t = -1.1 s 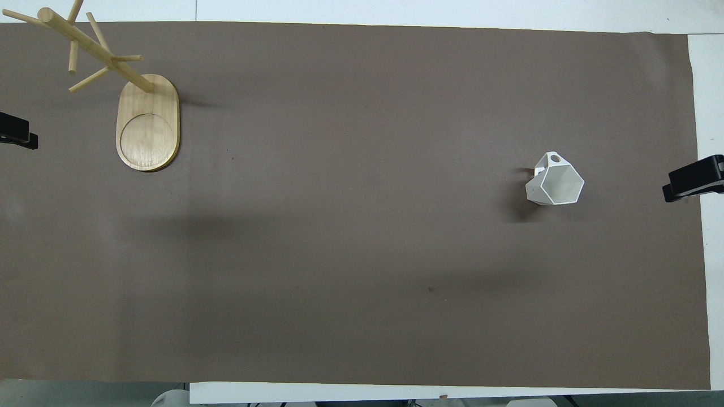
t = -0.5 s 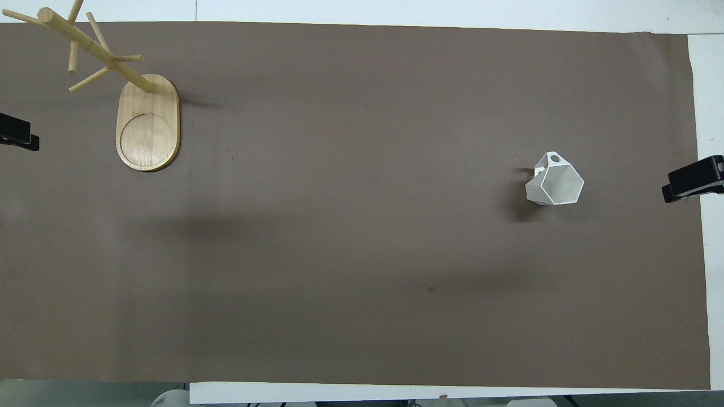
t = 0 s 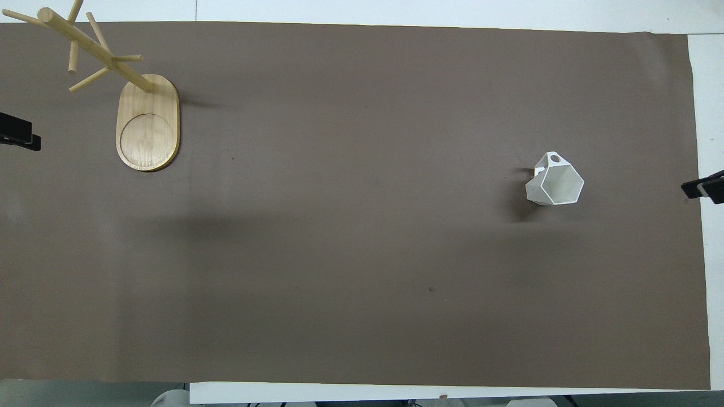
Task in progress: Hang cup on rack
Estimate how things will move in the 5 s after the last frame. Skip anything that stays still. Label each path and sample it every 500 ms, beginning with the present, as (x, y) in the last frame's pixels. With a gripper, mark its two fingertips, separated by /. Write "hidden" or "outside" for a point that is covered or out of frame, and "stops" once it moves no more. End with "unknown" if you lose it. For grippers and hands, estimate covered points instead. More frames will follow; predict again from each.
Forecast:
white faceted cup: (554, 180) (554, 180) (554, 180) (554, 180) (554, 180) (549, 188) (546, 189) (543, 190) (541, 192) (538, 194) (483, 155)
robot's left gripper: (31, 143)/outside (29, 143)/outside (56, 142)/outside (75, 153)/(16, 157) (71, 144)/(12, 148) (69, 144)/(10, 148) (68, 142)/(9, 145) (59, 147)/outside (58, 148)/outside (61, 153)/(2, 160) (64, 145)/(7, 160)
robot's right gripper: outside/(689, 188) (677, 147)/(675, 190) (614, 169)/(617, 211) (580, 175)/(584, 215) (560, 169)/(566, 210) (540, 175)/(548, 215) (537, 173)/(543, 213) (526, 171)/(533, 211) (525, 179)/(532, 220) (521, 183)/(527, 218) (464, 143)/(466, 180)

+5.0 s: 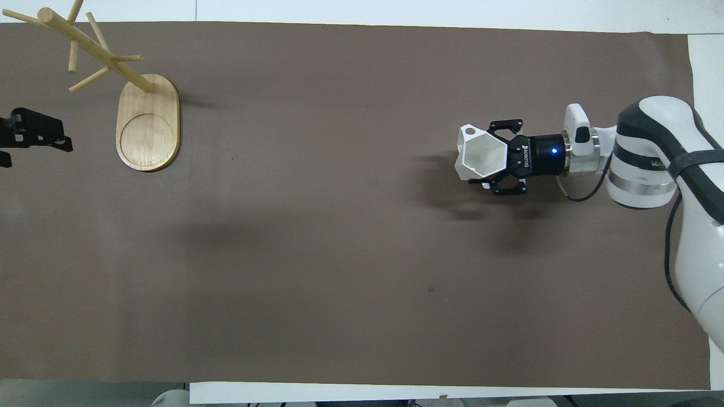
white faceted cup: (481, 154) (383, 136) (329, 136) (319, 136) (322, 131) (322, 129) (285, 110) (210, 61) (168, 64) (152, 73) (144, 80)
robot's left gripper: (64, 144)/(8, 159) (207, 119)/(157, 150) (299, 118)/(254, 148) (304, 128)/(263, 155) (306, 145)/(284, 159) (300, 145)/(298, 147) (267, 131)/(265, 133) (190, 76)/(189, 77) (159, 92)/(158, 94) (140, 96)/(139, 98) (125, 98)/(122, 105)
robot's right gripper: (461, 141)/(463, 178) (363, 125)/(357, 162) (317, 128)/(306, 166) (317, 123)/(305, 161) (317, 119)/(304, 157) (315, 118)/(302, 157) (353, 94)/(338, 142) (475, 107)/(474, 155) (604, 148)/(601, 191) (716, 165)/(683, 203) outside/(691, 189)

